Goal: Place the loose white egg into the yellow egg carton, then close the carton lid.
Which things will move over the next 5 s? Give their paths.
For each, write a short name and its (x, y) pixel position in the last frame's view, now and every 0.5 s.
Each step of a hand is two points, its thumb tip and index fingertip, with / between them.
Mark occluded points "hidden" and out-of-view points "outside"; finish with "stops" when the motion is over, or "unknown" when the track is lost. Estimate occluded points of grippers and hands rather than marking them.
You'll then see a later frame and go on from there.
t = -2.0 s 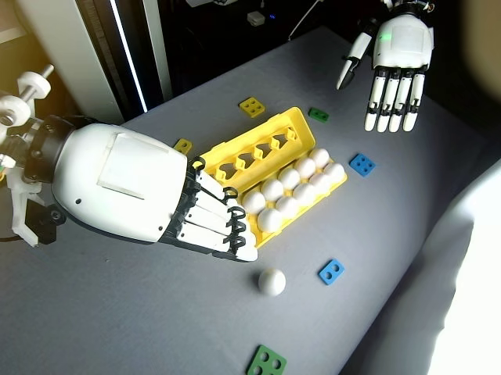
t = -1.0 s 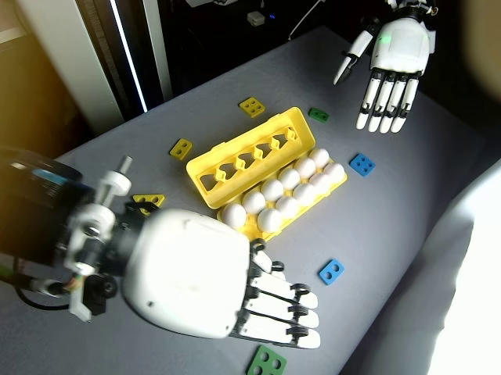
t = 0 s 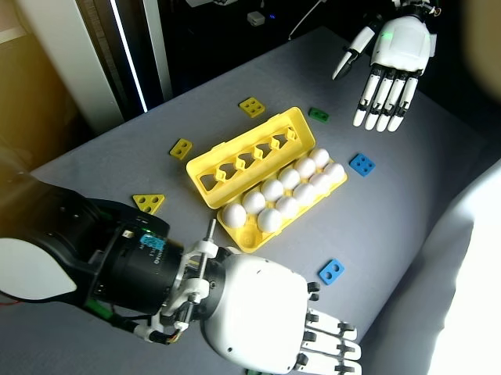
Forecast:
left robot hand: (265, 271)/(312, 296) (278, 277)/(317, 305) (271, 275)/(312, 302) (265, 272)/(306, 299) (260, 270)/(302, 297) (259, 270)/(300, 296) (259, 270)/(297, 295) (260, 272)/(289, 291) (261, 273)/(287, 290) (262, 273)/(287, 289) (272, 273)/(301, 293)
right robot hand: (333, 79)/(355, 125) (336, 76)/(359, 123) (327, 65)/(343, 113) (317, 53)/(327, 103) (310, 45)/(314, 96) (309, 48)/(312, 98) stops

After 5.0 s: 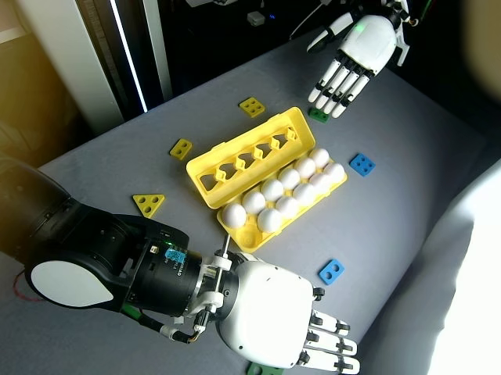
left robot hand: (272, 273)/(301, 293) (272, 254)/(301, 271) (262, 239)/(291, 253) (253, 229)/(282, 240) (246, 228)/(276, 238) (241, 227)/(270, 236) (239, 227)/(268, 237) (237, 227)/(266, 238) (236, 227)/(265, 239) (238, 225)/(268, 239) (243, 216)/(280, 238)

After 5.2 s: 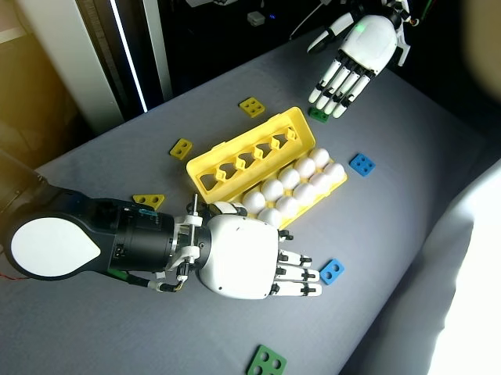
yellow egg carton: (267, 179) (267, 179) (267, 179) (267, 179) (267, 179) (267, 179) (267, 178) (268, 178) (271, 179) (281, 190) (285, 195)
left robot hand: (246, 213)/(285, 237) (214, 191)/(269, 223) (183, 170)/(252, 209) (159, 153)/(239, 200) (162, 154)/(237, 209) (165, 155)/(236, 219) (162, 157)/(233, 219) (159, 158)/(230, 220) stops
right robot hand: (308, 52)/(311, 102) (302, 55)/(304, 105) (295, 58)/(298, 107) (290, 61)/(293, 109) (287, 67)/(294, 110) (284, 72)/(295, 111) (281, 72)/(292, 111) (279, 71)/(290, 111) (278, 72)/(289, 114) (287, 74)/(300, 126) (290, 78)/(305, 133)

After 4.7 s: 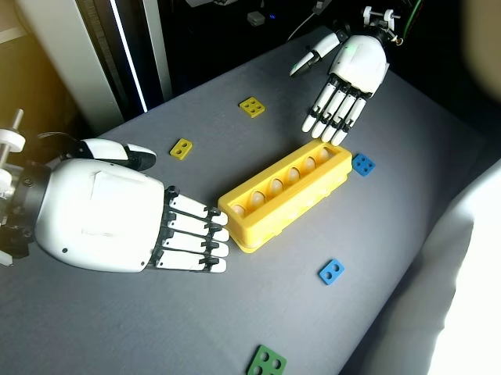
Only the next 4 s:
left robot hand: (156, 158)/(228, 219) (155, 158)/(226, 219) (155, 155)/(227, 214) (160, 153)/(233, 210) (164, 150)/(234, 191) (168, 146)/(235, 171) (170, 146)/(234, 168) stops
right robot hand: (290, 75)/(305, 130) (290, 80)/(305, 135) (290, 80)/(305, 135) (316, 72)/(334, 125) (316, 58)/(331, 111) (316, 45)/(327, 97) (318, 47)/(332, 99) (316, 51)/(329, 103) (310, 54)/(325, 105)

